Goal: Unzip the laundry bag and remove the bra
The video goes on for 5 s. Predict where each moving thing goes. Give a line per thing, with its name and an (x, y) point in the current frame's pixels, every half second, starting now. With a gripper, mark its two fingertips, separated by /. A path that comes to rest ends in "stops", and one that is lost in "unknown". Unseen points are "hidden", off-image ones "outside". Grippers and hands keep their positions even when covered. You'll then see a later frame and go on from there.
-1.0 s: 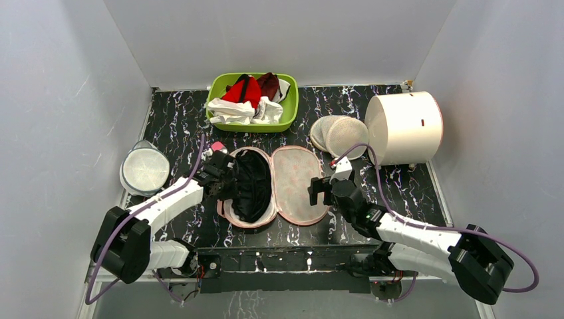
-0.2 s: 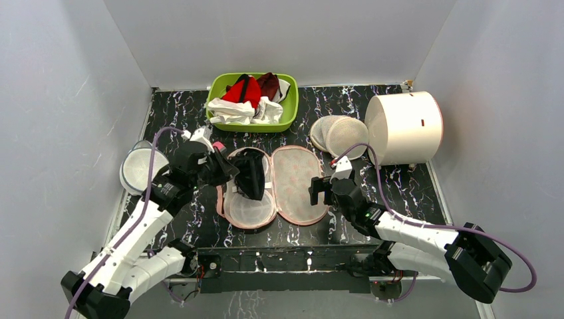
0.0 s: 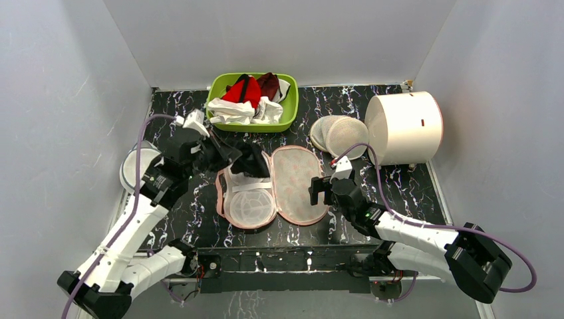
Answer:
black bra: (248, 159) (252, 107) (248, 72) (252, 82) (262, 96) stops
robot's left gripper: (240, 152)/(240, 152) (242, 86)/(242, 86) (239, 57)/(239, 57) (248, 74)/(248, 74) (261, 112)/(261, 112) (261, 114)/(261, 114) (254, 113)/(266, 103) (245, 130)/(262, 120) (239, 179)/(254, 173) (244, 187)/(258, 182) (273, 209)/(295, 213)
robot's right gripper: (310, 188)/(333, 182) (310, 187)/(333, 181) (310, 185)/(333, 180) (310, 185)/(333, 180) (310, 185)/(333, 180) (310, 185)/(333, 180) (310, 186)/(333, 180) (310, 187)/(333, 182) (310, 188)/(333, 182) (307, 161)/(331, 157) (323, 144)/(349, 141)

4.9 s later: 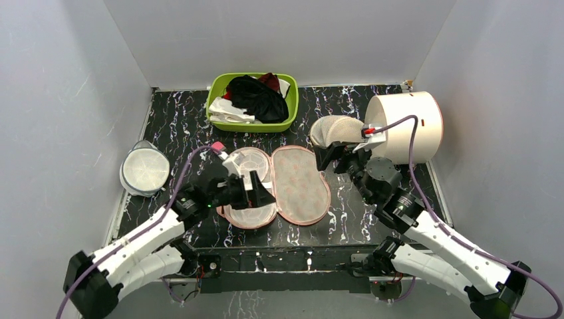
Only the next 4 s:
pink-trimmed mesh laundry bag: (274, 187) (274, 187) (274, 187) (274, 187) (274, 187) (276, 188) (271, 186) (268, 185) (292, 193)
robot's left gripper: (258, 201)/(275, 200) (290, 205)/(313, 215) (317, 193)/(335, 204) (330, 197)/(336, 200) (329, 196)/(335, 200) (331, 198)/(333, 199) (323, 196)/(323, 196) (314, 184)/(314, 184) (316, 185)/(316, 185)
robot's right gripper: (315, 146)/(341, 142) (337, 143)/(363, 141) (355, 141)/(381, 140) (359, 143)/(386, 142) (359, 143)/(386, 142) (358, 143)/(385, 143) (359, 143)/(385, 143) (352, 144)/(378, 142) (347, 144)/(373, 142)

